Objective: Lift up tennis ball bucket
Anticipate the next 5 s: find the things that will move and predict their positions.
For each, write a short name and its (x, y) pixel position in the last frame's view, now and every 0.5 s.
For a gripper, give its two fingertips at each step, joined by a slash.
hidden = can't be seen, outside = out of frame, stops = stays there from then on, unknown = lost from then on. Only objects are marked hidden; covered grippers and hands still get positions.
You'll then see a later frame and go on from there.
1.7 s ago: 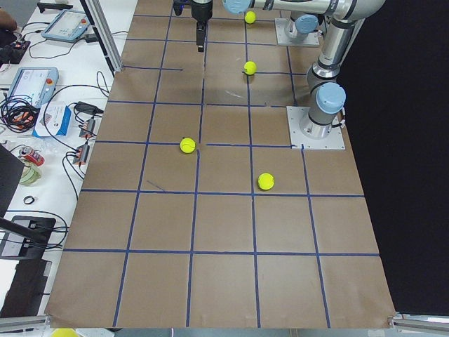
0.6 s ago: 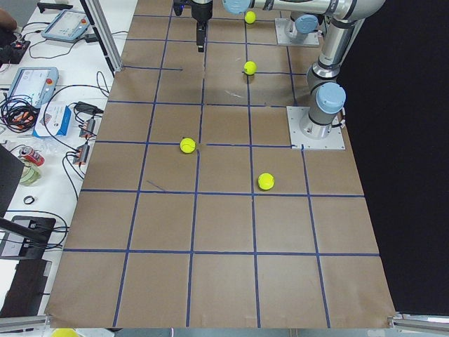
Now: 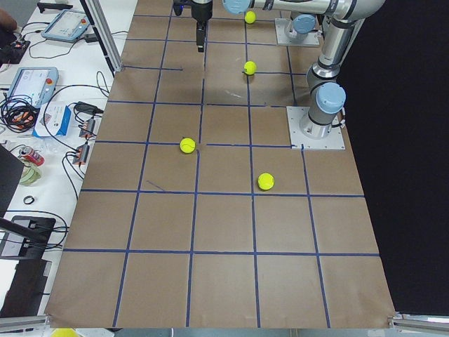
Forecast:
robot's right gripper: outside outside outside outside outside outside outside outside outside outside (175, 18)/(171, 12)

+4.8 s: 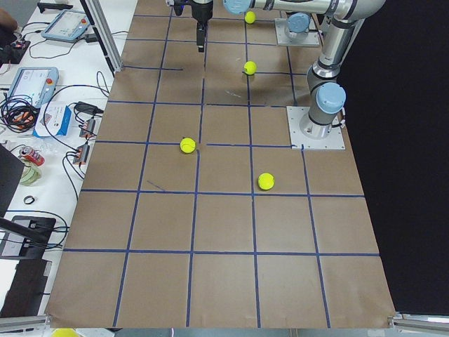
white tennis ball can: (172, 1) (179, 23) (186, 46) (194, 68) (198, 74) stops
robot's right gripper: (176, 4)/outside (179, 35)/(173, 29) (190, 56)/(181, 51) (201, 75)/(190, 70) (205, 78)/(193, 74) (204, 71)/(188, 66) (197, 43)/(184, 37) (199, 20)/(191, 12) (214, 0)/outside outside outside

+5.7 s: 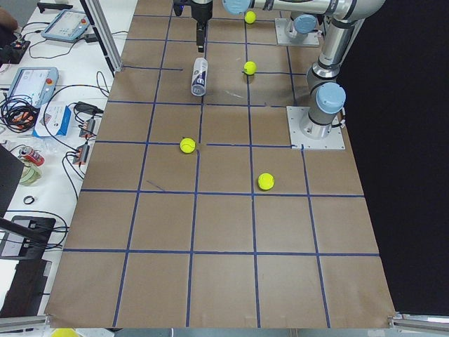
robot's left gripper: (202, 52)/(204, 38) (201, 55)/(202, 40) (194, 66)/(194, 50) (184, 80)/(184, 63) (181, 88)/(180, 71) (186, 92)/(184, 74) (199, 90)/(195, 73) (200, 87)/(196, 74) (198, 79)/(197, 76) (193, 62)/(192, 61) (188, 47)/(188, 46)

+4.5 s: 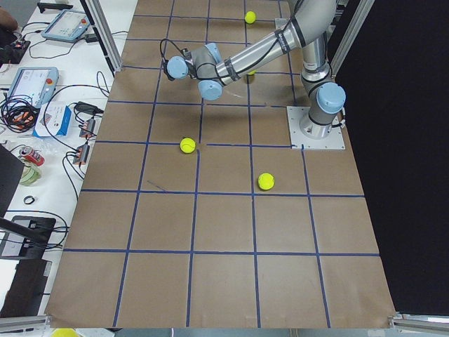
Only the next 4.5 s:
robot's left gripper: (193, 63)/(192, 62) (188, 47)/(188, 46) (176, 46)/(176, 45) (180, 51)/(180, 50) (181, 51)/(182, 50) (180, 48)/(181, 43) (184, 40)/(187, 30) (196, 48)/(200, 35) (204, 54)/(206, 40) (205, 54)/(207, 40)

